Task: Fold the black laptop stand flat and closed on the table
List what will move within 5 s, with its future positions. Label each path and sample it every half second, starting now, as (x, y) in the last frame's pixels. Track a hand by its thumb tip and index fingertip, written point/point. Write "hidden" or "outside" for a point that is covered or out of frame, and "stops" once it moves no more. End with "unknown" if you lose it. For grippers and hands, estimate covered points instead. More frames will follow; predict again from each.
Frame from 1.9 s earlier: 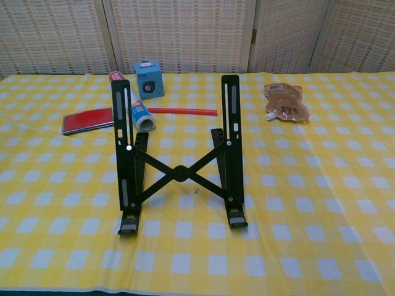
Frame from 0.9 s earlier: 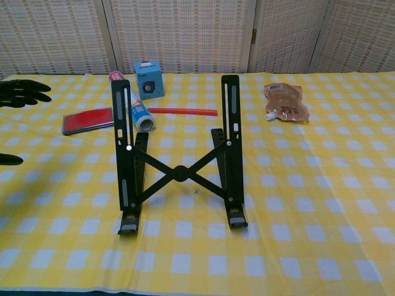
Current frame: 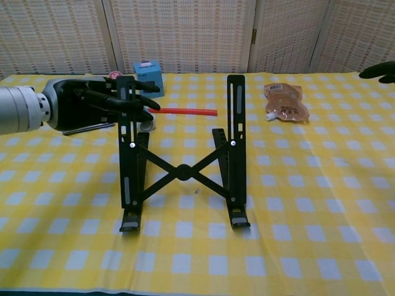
black laptop stand: (184, 161) (183, 163) (176, 171) (175, 173) (175, 177) (175, 178) (176, 181) (178, 186) stops
left robot hand: (142, 107)/(159, 89) (144, 95)/(152, 90) (82, 112)/(117, 95) (69, 120)/(110, 99) (83, 128)/(114, 108) (93, 134)/(129, 105) (98, 138)/(139, 102) (106, 136)/(145, 102) (103, 154)/(147, 112) (107, 194)/(147, 149) (122, 215)/(143, 181)
right robot hand: (394, 141)/(359, 76) (348, 146)/(311, 72) (286, 145)/(244, 70) (246, 152)/(205, 84) (249, 165)/(209, 110) (253, 170)/(218, 126) (257, 177)/(224, 138) (271, 186)/(231, 148) (286, 177)/(238, 124) (320, 121)/(260, 63) (327, 109)/(267, 52)

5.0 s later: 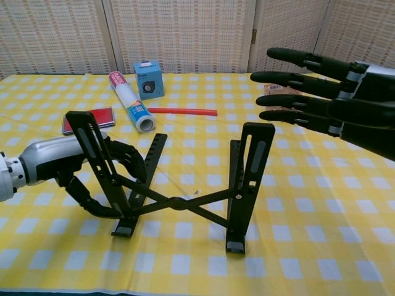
left robot hand: (122, 215)/(144, 181) (125, 214)/(135, 189) (128, 212)/(133, 195) (124, 208)/(130, 193) (119, 207)/(125, 191) (119, 207)/(124, 192) (121, 209)/(125, 193) (121, 209)/(126, 193) (119, 208)/(131, 190) (105, 205)/(128, 176) (82, 182)/(101, 152)
right robot hand: (327, 109)/(267, 52) (321, 114)/(265, 59) (320, 118)/(264, 64) (322, 119)/(266, 66) (320, 120)/(265, 67) (320, 121)/(266, 68) (322, 122)/(267, 68) (323, 121)/(268, 68) (323, 121)/(269, 66) (316, 147)/(262, 75) (267, 163)/(229, 83)

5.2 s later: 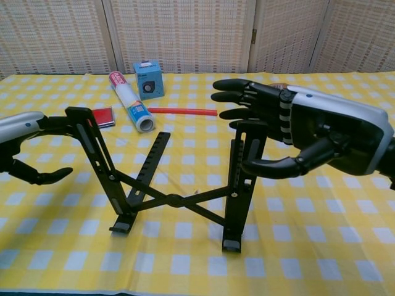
black laptop stand: (176, 184) (177, 179) (181, 171) (186, 186) (186, 186) (186, 186) (189, 188) (204, 196) (206, 197) (206, 197) (200, 196)
left robot hand: (72, 170)/(88, 142) (69, 164)/(88, 144) (72, 147)/(91, 127) (102, 141)/(128, 103) (130, 150)/(166, 96) (143, 150)/(180, 99) (142, 158)/(177, 109) (154, 169)/(189, 115) (154, 170)/(186, 116) (154, 172)/(185, 117) (153, 175)/(187, 120)
right robot hand: (242, 166)/(213, 85) (204, 139)/(195, 74) (244, 92)/(249, 44) (298, 68)/(293, 28) (293, 113)/(274, 82) (280, 160)/(258, 122) (281, 171)/(259, 135) (284, 185)/(262, 151) (281, 202)/(257, 171) (271, 208)/(247, 177) (257, 208)/(232, 176)

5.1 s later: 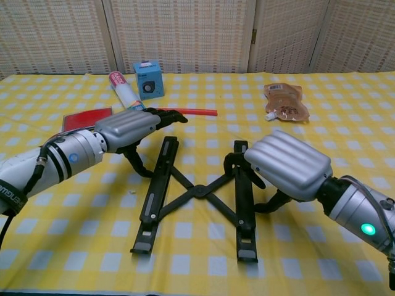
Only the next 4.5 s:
black laptop stand: (199, 195) (199, 198) (199, 201) (199, 202) (199, 202) (202, 202) (208, 201) (207, 199) stops
left robot hand: (153, 176)/(187, 121) (167, 181)/(201, 124) (164, 171)/(194, 111) (141, 155)/(167, 93) (130, 157)/(154, 95) (126, 159)/(149, 98) (126, 158)/(149, 97) (119, 146)/(142, 82) (47, 130)/(63, 62) outside
right robot hand: (254, 208)/(229, 176) (235, 209)/(208, 175) (233, 214)/(187, 172) (239, 218)/(162, 175) (234, 214)/(154, 187) (229, 214)/(164, 193) (226, 208)/(180, 194) (236, 184)/(185, 152) (347, 135)/(305, 75) outside

